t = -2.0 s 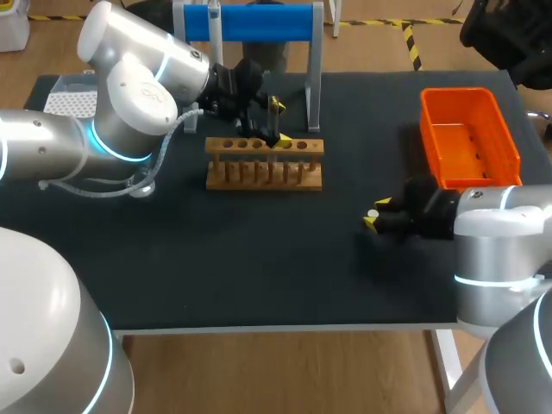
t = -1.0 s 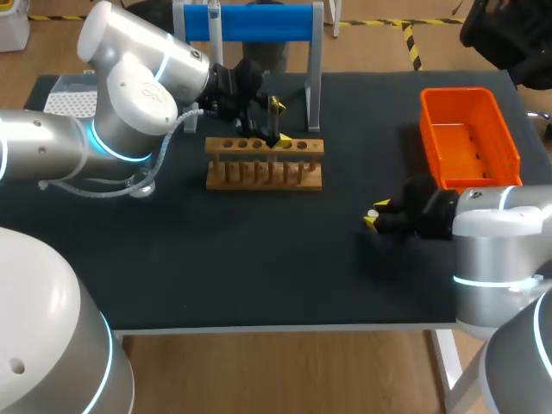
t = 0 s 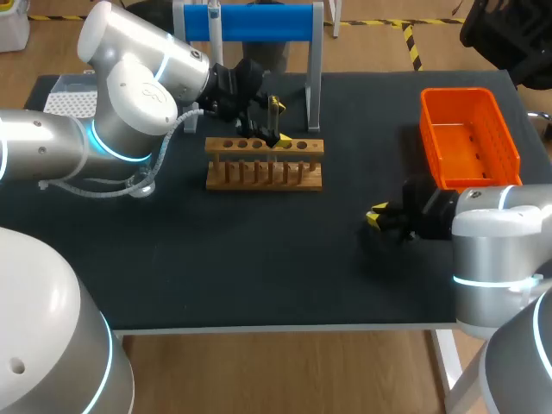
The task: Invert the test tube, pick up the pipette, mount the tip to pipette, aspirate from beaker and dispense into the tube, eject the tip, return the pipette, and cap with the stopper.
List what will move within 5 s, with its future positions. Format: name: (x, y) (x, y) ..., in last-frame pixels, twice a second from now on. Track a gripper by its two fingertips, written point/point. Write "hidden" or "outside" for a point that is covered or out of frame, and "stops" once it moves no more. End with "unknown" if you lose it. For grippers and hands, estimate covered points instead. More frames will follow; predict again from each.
small white stopper: (373, 216) (371, 210) (364, 191) (355, 148) (343, 116) (331, 101) (320, 97) (308, 92) (296, 92) (289, 93) (283, 94)
robot's right gripper: (367, 218)/(370, 213) (366, 212)/(369, 207) (359, 190)/(362, 186) (351, 146)/(353, 141) (339, 110)/(341, 105) (328, 98)/(329, 93) (316, 92)/(316, 87) (303, 91)/(303, 86) (292, 92)/(292, 87) (284, 89)/(284, 84) (276, 90)/(276, 85)

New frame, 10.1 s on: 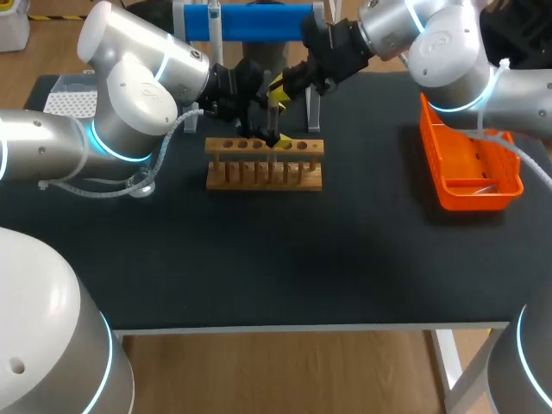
robot's right gripper: (268, 98)/(268, 93) (269, 103)/(269, 98) (277, 106)/(277, 84) (287, 97)/(286, 76) (281, 84)/(281, 83) (270, 87)/(270, 87) (265, 90)/(265, 90) (263, 91)/(263, 91) (262, 95)/(262, 95) (264, 87)/(264, 87) (294, 87)/(293, 74)

